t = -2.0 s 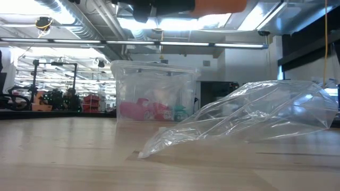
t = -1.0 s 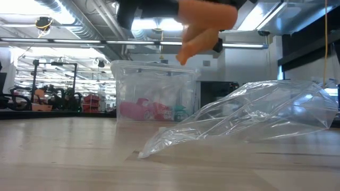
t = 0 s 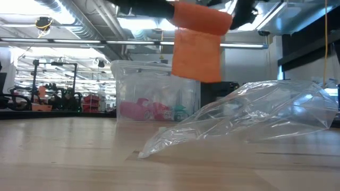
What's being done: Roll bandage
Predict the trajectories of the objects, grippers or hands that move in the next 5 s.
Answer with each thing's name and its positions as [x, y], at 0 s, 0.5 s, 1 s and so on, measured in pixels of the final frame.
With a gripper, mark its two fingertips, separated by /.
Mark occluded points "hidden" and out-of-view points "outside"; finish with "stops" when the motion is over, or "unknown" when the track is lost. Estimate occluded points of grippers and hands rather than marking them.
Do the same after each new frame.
orange bandage roll: [200, 36] [207, 22] [211, 20] [210, 18] [214, 20] [217, 17] [219, 13] [210, 2] [205, 11] [203, 11] [202, 13]
robot's left gripper: [180, 16]/[180, 16] outside outside outside outside outside outside [187, 2]/[187, 2] [185, 15]/[185, 15] [185, 10]/[185, 10] [184, 13]/[184, 13]
robot's right gripper: [236, 8]/[229, 30] [246, 43]/[239, 60] [234, 48]/[228, 62] [224, 40]/[221, 50] [224, 47]/[223, 57] [223, 26]/[220, 37] [222, 30]/[221, 31] outside outside outside outside/[201, 4]

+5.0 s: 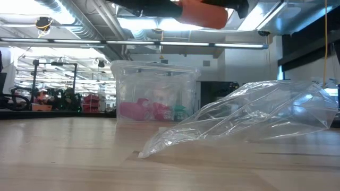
orange bandage roll: [202, 13] [200, 22] [197, 39] [195, 57] [195, 89] [193, 105] [190, 106] [174, 103] [164, 90] [147, 101] [130, 113]
robot's left gripper: [184, 13]/[184, 13] [183, 15]/[183, 15] [180, 30]/[180, 30] [178, 45]/[178, 45] [181, 75]/[181, 75] [179, 92]/[178, 92] [176, 95]/[176, 95] [157, 89]/[155, 92] [154, 72]/[153, 72] [153, 50]/[152, 49] [116, 76]/[114, 74]
robot's right gripper: outside/[201, 4] [193, 8]/[198, 21] [190, 35]/[195, 48] [192, 52]/[198, 65] [192, 79]/[198, 89] [187, 87]/[194, 95] [185, 89]/[191, 98] [197, 80]/[201, 88] [193, 67]/[194, 79] [186, 64]/[187, 75] [188, 105]/[189, 114]

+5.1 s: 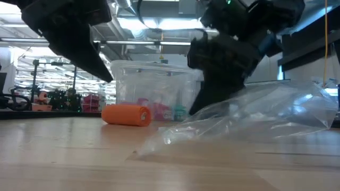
clear plastic zip bag: [250, 115] [246, 111] [246, 112] [238, 111] [222, 101] [211, 93] [201, 88] [197, 87] [203, 84] [210, 81] [209, 84]
robot's left gripper: [114, 81]/[112, 79] [118, 80]/[117, 77] [117, 80]/[116, 77] [123, 75]/[123, 72] [151, 44]/[154, 35] [172, 48]/[175, 39] [173, 60]/[177, 53] [177, 53]/[179, 49] [176, 56]/[177, 54] [173, 59]/[174, 57] [173, 59]/[173, 58]
robot's right gripper: [190, 115]/[191, 123] [193, 121]/[192, 128] [186, 136]/[187, 137] [186, 137]/[186, 137] [197, 69]/[197, 69] [187, 60]/[188, 60] [186, 59]/[186, 59] [184, 57]/[185, 57] [183, 55]/[183, 55] stops

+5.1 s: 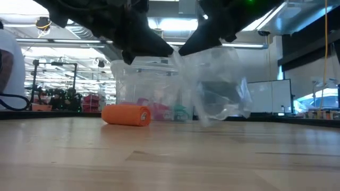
clear plastic zip bag: [208, 84] [211, 74] [210, 71] [207, 60] [201, 40] [211, 32] [212, 38] stops
robot's left gripper: [172, 54]/[172, 53] [167, 49]/[167, 49] [165, 48]/[165, 48] [165, 51]/[165, 50] [165, 60]/[166, 59] [163, 62]/[163, 61] [163, 37]/[164, 29] [167, 42]/[168, 35] [164, 39]/[164, 33] [164, 34]/[164, 26] [162, 40]/[161, 34]
robot's right gripper: [180, 55]/[181, 55] [169, 28]/[170, 32] [167, 48]/[167, 50] [161, 43]/[161, 43] [160, 15]/[160, 15] [172, 3]/[172, 3] [174, 5]/[174, 5] outside [171, 0]/[171, 0] stops

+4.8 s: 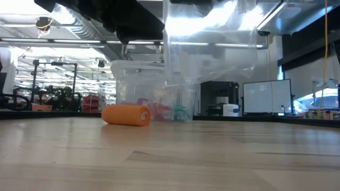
orange bandage roll: [126, 115] [126, 115] [126, 115] [126, 115] [126, 115] [126, 115] [125, 115] [102, 115] [84, 116] [85, 116] [74, 116]
clear plastic zip bag: [210, 37] [211, 36] [200, 35] [196, 32] [166, 54] [151, 67] [149, 72] [132, 69] [108, 59] [54, 66] [40, 76]
robot's left gripper: [164, 36]/[164, 28] [165, 34]/[165, 27] [166, 33]/[166, 26] [167, 37]/[167, 35] [131, 44]/[131, 44] [133, 44]/[133, 44] [134, 42]/[134, 42] [135, 42]/[135, 42] [126, 37]/[126, 37] [91, 36]/[91, 36] [75, 49]/[75, 49]
robot's right gripper: outside outside outside outside outside [138, 14]/[138, 9] [142, 42]/[141, 35] [144, 43]/[144, 43] [128, 28]/[128, 28] [77, 58]/[77, 57] [70, 80]/[70, 79]

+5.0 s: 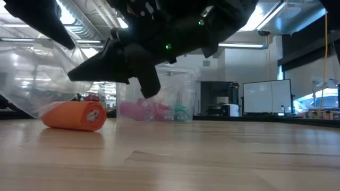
orange bandage roll: [74, 116] [71, 116] [68, 116] [70, 116] [63, 116] [57, 115] [57, 115] [54, 101] [55, 112] [50, 115] [42, 115]
clear plastic zip bag: [40, 76] [38, 76] [36, 85] [41, 86] [36, 76] [30, 67] stops
robot's left gripper: [75, 49]/[75, 49] [75, 47]/[75, 47] [71, 69]/[71, 69] [70, 68]/[70, 68] [50, 59]/[50, 59] [50, 54]/[50, 54] stops
robot's right gripper: [70, 80]/[70, 79] [64, 73]/[64, 73] [61, 74]/[62, 74] [97, 51]/[101, 55] [92, 91]/[101, 94] [73, 112]/[91, 110] [64, 128]/[82, 123] [73, 108]/[74, 108] [87, 105]/[106, 99] [43, 89]/[77, 89] [32, 115]/[63, 110]

